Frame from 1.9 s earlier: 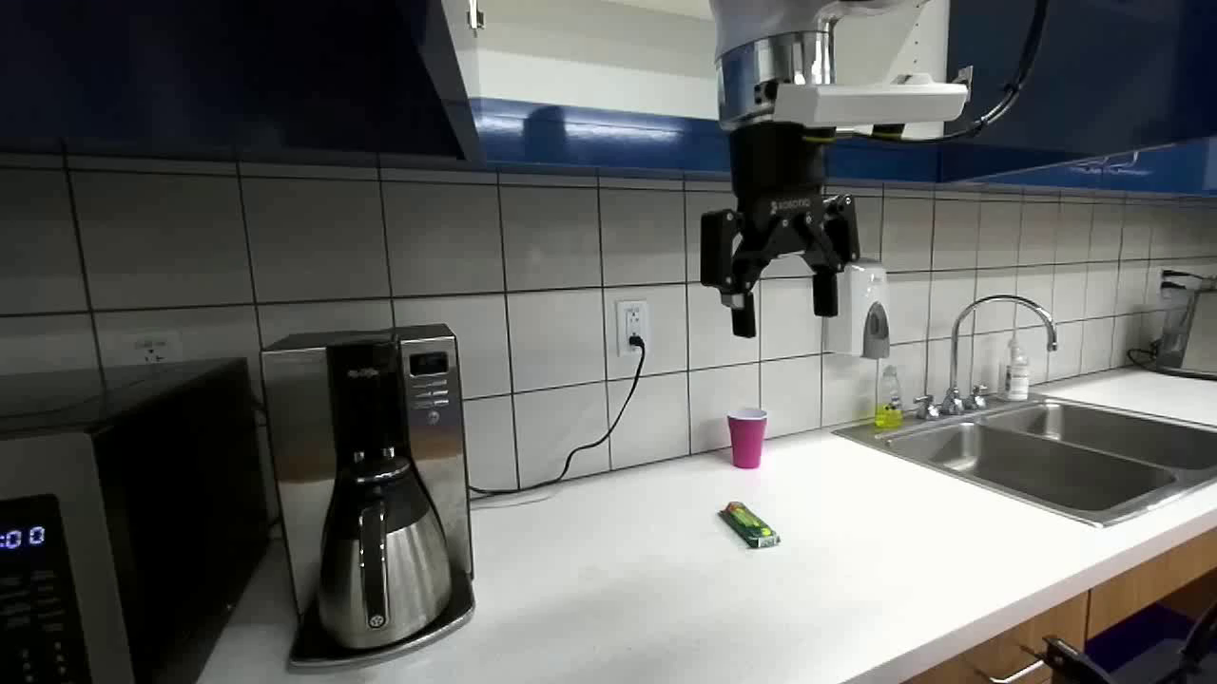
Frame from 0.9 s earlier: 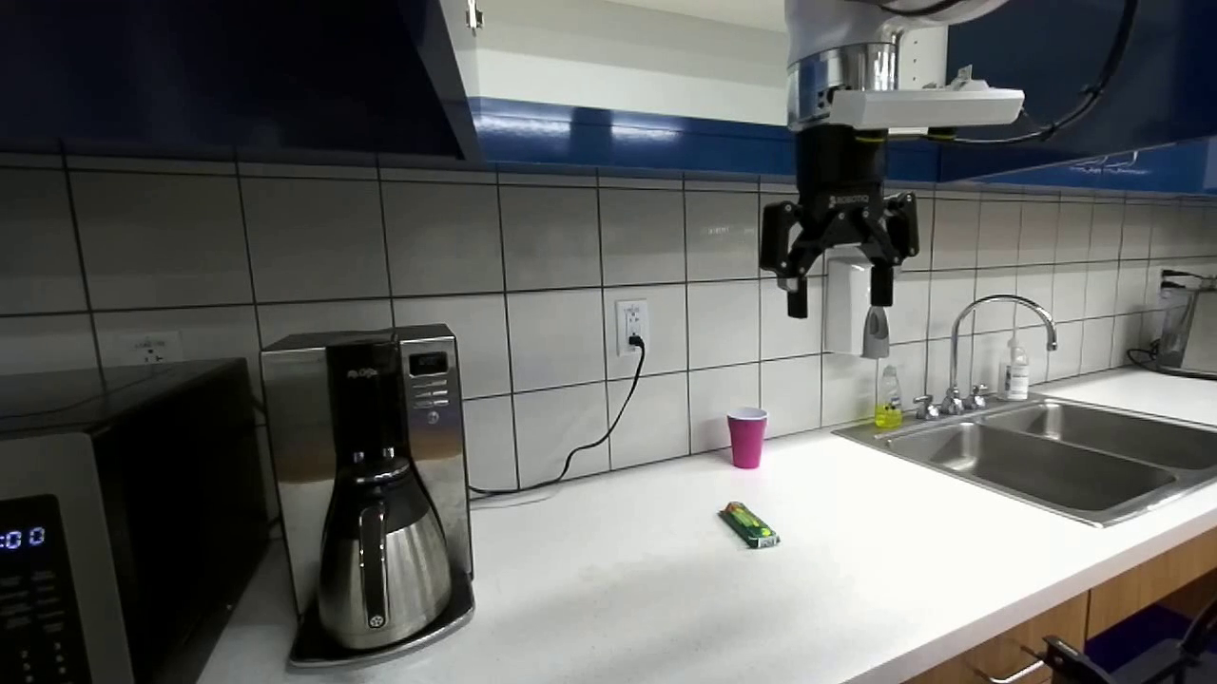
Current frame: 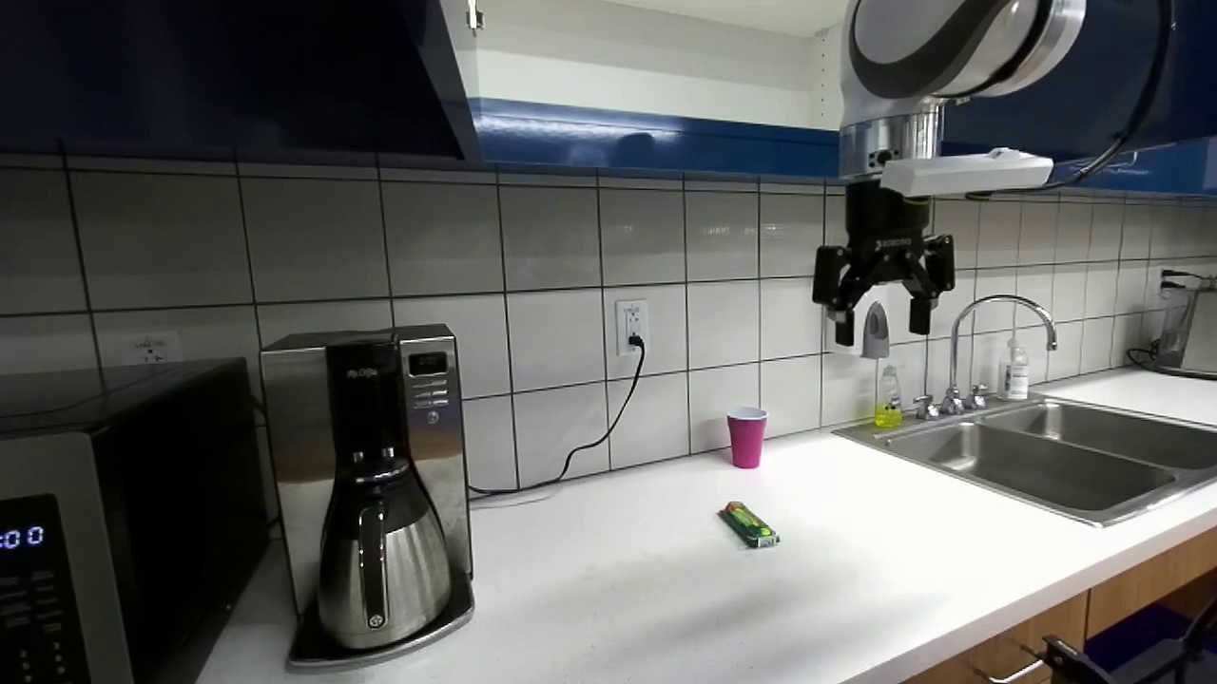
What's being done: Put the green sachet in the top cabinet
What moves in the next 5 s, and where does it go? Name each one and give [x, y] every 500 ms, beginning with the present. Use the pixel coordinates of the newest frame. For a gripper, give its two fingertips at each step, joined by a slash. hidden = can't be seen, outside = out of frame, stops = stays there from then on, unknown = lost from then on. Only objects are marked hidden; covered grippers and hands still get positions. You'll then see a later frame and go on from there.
gripper: [914, 332]/[849, 344] [883, 384]/[823, 394] [856, 440]/[800, 452] [829, 475]/[776, 486] [808, 479]/[759, 490] [785, 485]/[738, 495] [771, 503]/[725, 514] [767, 518]/[722, 530] [766, 521]/[721, 533] [758, 527]/[728, 535] [749, 528]/[730, 533]

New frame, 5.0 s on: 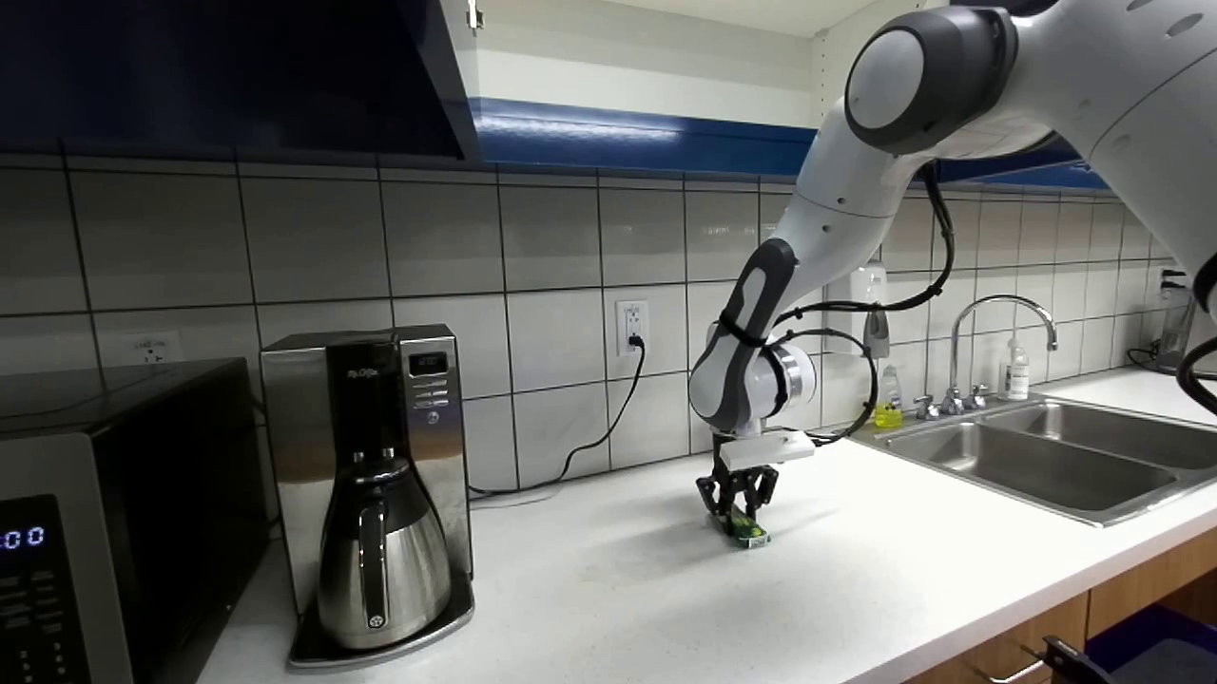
green sachet: [742, 526] [730, 490] [723, 454] [758, 431] [793, 408] [819, 360] [805, 211] [792, 69] [772, 20] [754, 6] [746, 35]
gripper: [749, 528]/[730, 533] [737, 491]/[717, 496] [731, 456]/[710, 460] [761, 463]/[737, 469] [810, 457]/[783, 466] [833, 368]/[803, 377] [818, 210]/[786, 216] [802, 75]/[769, 78] [784, 25]/[751, 29] [766, 11]/[735, 14] [755, 37]/[726, 41]

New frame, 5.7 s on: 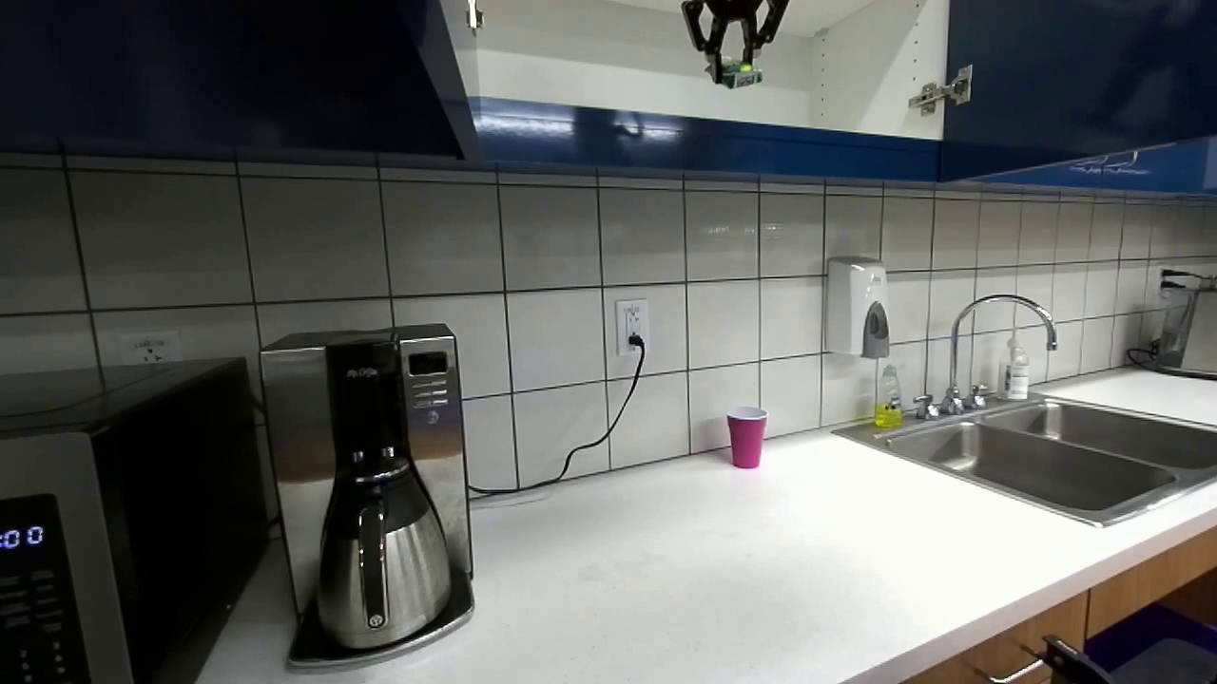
green sachet: [734, 74] [720, 104] [715, 108] [707, 113] stops
gripper: [745, 80]/[719, 83] [730, 109]/[705, 112] [725, 115]/[702, 118] [716, 119]/[693, 122] [712, 125]/[678, 128] [718, 101]/[665, 105] [715, 70]/[659, 73] [739, 35]/[675, 36] [797, 48]/[725, 55] [870, 125]/[793, 142] [907, 203]/[835, 221]

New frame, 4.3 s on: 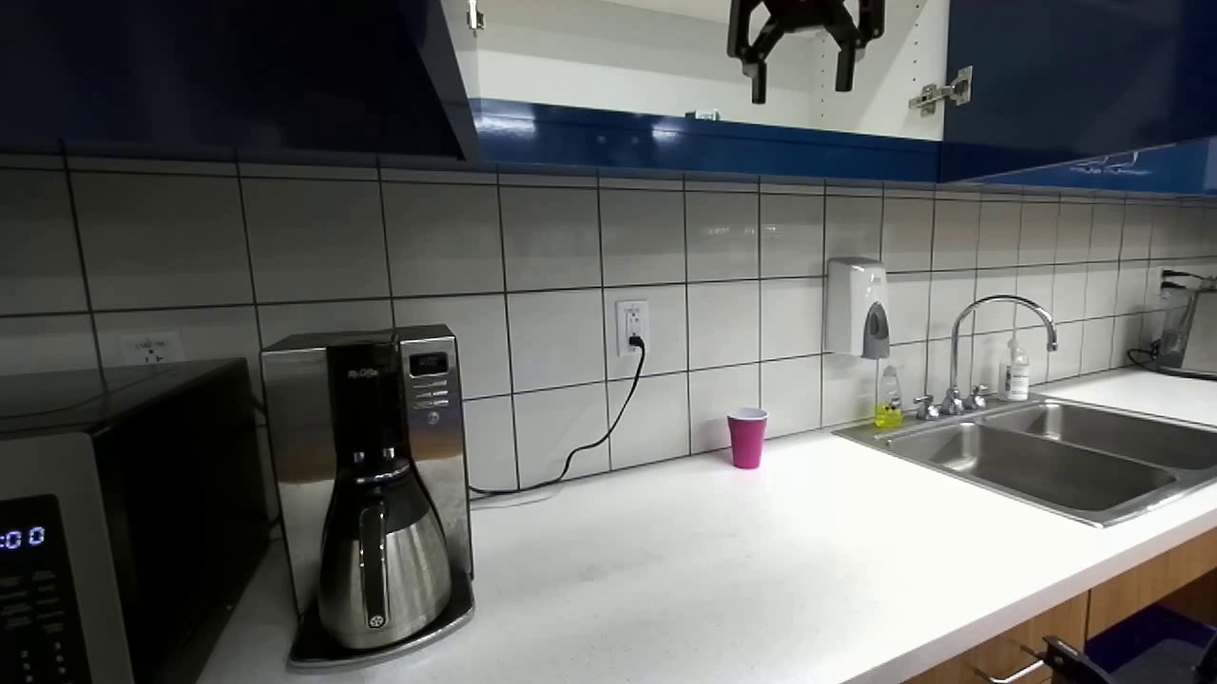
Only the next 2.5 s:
gripper: [836, 89]/[761, 101] [896, 167]/[821, 185] [908, 242]/[839, 259] [895, 298]/[833, 314] [891, 334]/[831, 351] [891, 343]/[832, 361]

